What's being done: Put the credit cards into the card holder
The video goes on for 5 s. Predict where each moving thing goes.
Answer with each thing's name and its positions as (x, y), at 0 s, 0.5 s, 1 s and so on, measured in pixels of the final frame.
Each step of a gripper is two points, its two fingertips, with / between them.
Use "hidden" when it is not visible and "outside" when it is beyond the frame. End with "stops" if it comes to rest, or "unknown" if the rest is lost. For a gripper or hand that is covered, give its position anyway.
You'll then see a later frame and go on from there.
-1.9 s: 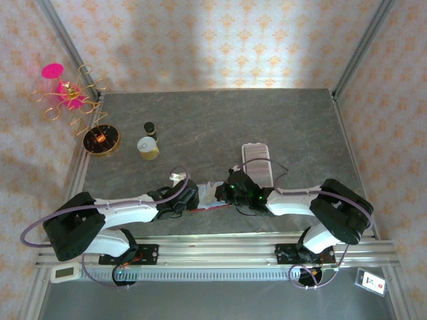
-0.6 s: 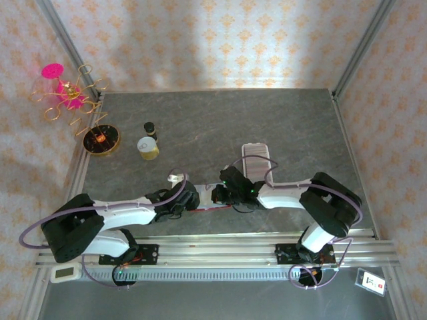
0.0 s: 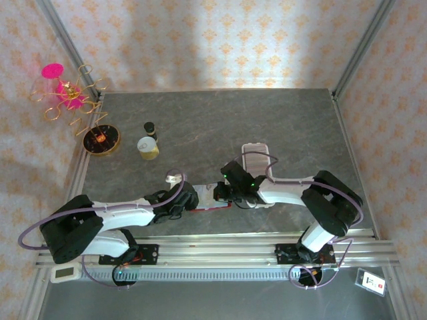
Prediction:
robot's right gripper: (215, 196)/(215, 196) (215, 196)/(215, 196) (214, 196)/(214, 196) (210, 196)/(210, 196) (207, 197)/(207, 197) (204, 197)/(208, 197) (209, 188)/(212, 189) (213, 193)/(213, 193) (209, 193)/(209, 193) (209, 191)/(212, 191) (218, 195)/(226, 196)

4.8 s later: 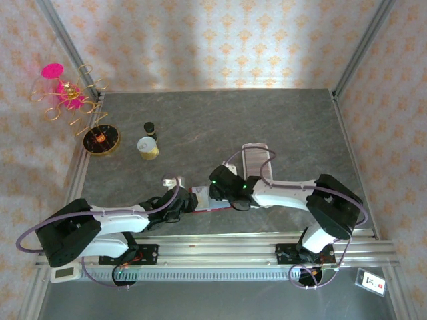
robot's right gripper: (214, 190)/(221, 191) (216, 195)/(224, 196) (210, 195)/(220, 196) (207, 195)/(214, 196) (204, 192)/(208, 193) (204, 192)/(207, 193) (200, 183)/(204, 184) (218, 176)/(224, 176) (224, 169)/(231, 163) (248, 193)/(250, 174) (263, 194)/(264, 174)

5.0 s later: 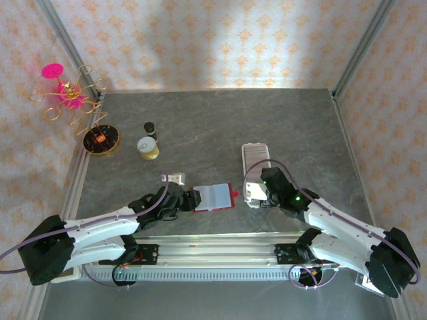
pale credit card: hidden hidden hidden hidden hidden hidden (236, 166) (230, 176) (220, 190) (218, 193) (216, 191)
robot's right gripper: (263, 194)/(264, 174) (260, 194)/(260, 179) (260, 194)/(260, 183) (261, 192)/(261, 189) (262, 190)/(262, 190) (260, 191)/(260, 191) (248, 178)/(248, 178) (235, 172)/(235, 172) (223, 191)/(223, 191) stops

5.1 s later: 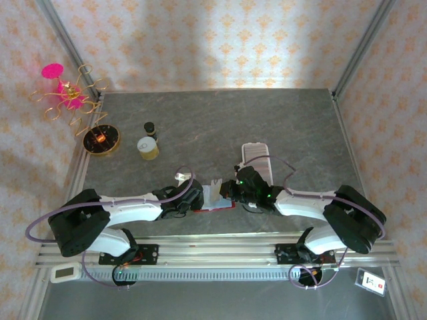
pale credit card: (216, 191) (215, 192) (214, 194) (213, 196) (212, 196) (209, 197) (206, 197) stops
robot's right gripper: (220, 189)/(220, 189) (220, 189)/(220, 189) (218, 192)/(218, 192) (219, 198)/(219, 198) (217, 197)/(217, 197) (215, 197)/(215, 197) (212, 197)/(212, 197) stops

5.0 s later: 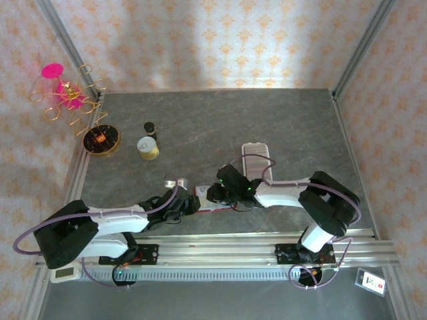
robot's right gripper: (209, 196)/(214, 197) (218, 195)/(226, 197) (216, 197)/(225, 198) (208, 197)/(216, 198) (204, 195)/(211, 196) (197, 192)/(204, 194) (193, 191)/(199, 193) (192, 190)/(198, 193) (191, 180)/(199, 182) (210, 171)/(219, 169) (242, 195)/(245, 180)

